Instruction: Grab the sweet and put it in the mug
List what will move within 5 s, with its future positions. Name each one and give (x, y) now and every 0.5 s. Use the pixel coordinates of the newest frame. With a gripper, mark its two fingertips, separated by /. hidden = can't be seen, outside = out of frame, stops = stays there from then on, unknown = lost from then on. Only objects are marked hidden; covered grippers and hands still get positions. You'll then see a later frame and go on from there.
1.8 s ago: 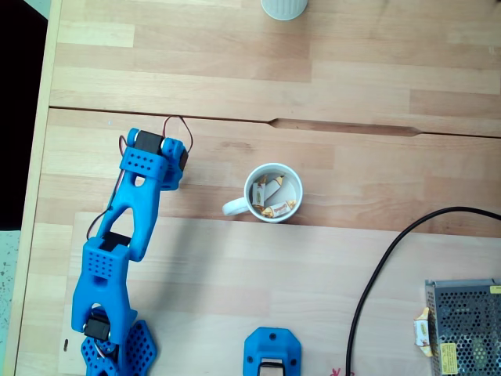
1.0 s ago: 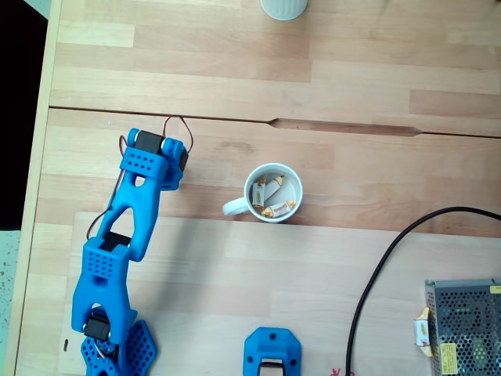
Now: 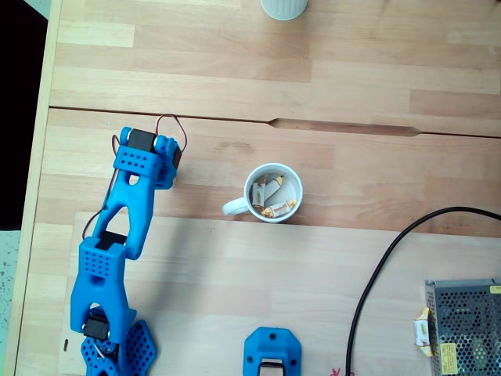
white and gold wrapped sweet: hidden hidden (159, 171) (159, 171) (159, 171) (159, 171) (158, 172) (158, 175) (157, 174) (153, 170) (144, 170)
gripper: (172, 181)/(172, 166) (171, 181)/(173, 165) (170, 181)/(173, 165) (168, 181)/(172, 164) (157, 178)/(160, 162) (161, 179)/(164, 163) (161, 179)/(162, 171) (160, 178)/(161, 174) (160, 178)/(161, 174) (156, 177)/(157, 173) (148, 163)/(149, 159)

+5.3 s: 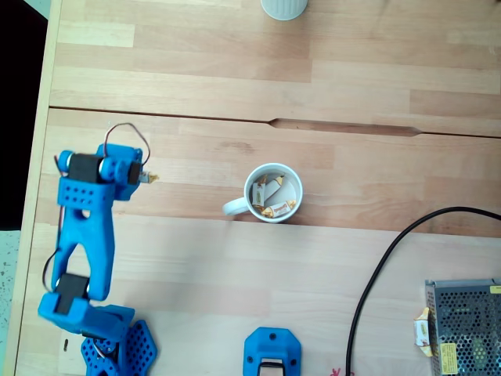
white and gold wrapped sweet: (136, 176) (136, 206) (175, 231) (222, 230) (250, 215) (270, 208) (283, 207) (279, 200) (272, 190) (282, 191) (290, 193)
gripper: (140, 175)/(141, 171) (130, 208)/(131, 204) (176, 237)/(177, 233) (219, 239)/(221, 235) (250, 218)/(251, 214) (268, 220)/(270, 216) (281, 213)/(282, 209) (271, 202)/(273, 198) (266, 197)/(268, 193) (267, 196)/(271, 181) (266, 197)/(266, 196)

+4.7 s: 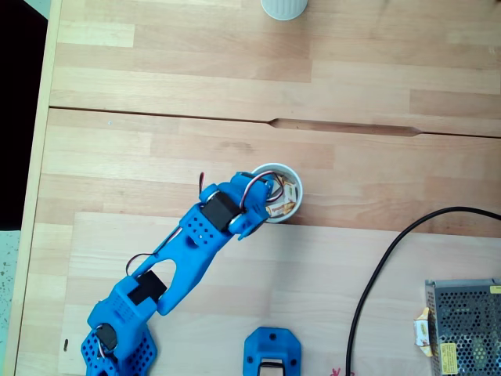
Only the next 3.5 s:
gripper: (267, 197)/(270, 185) (266, 197)/(266, 196) (253, 203)/(254, 201) (216, 216)/(217, 215) (172, 266)/(172, 265) (158, 278)/(158, 277) (168, 267)/(168, 266) (170, 267)/(170, 266)

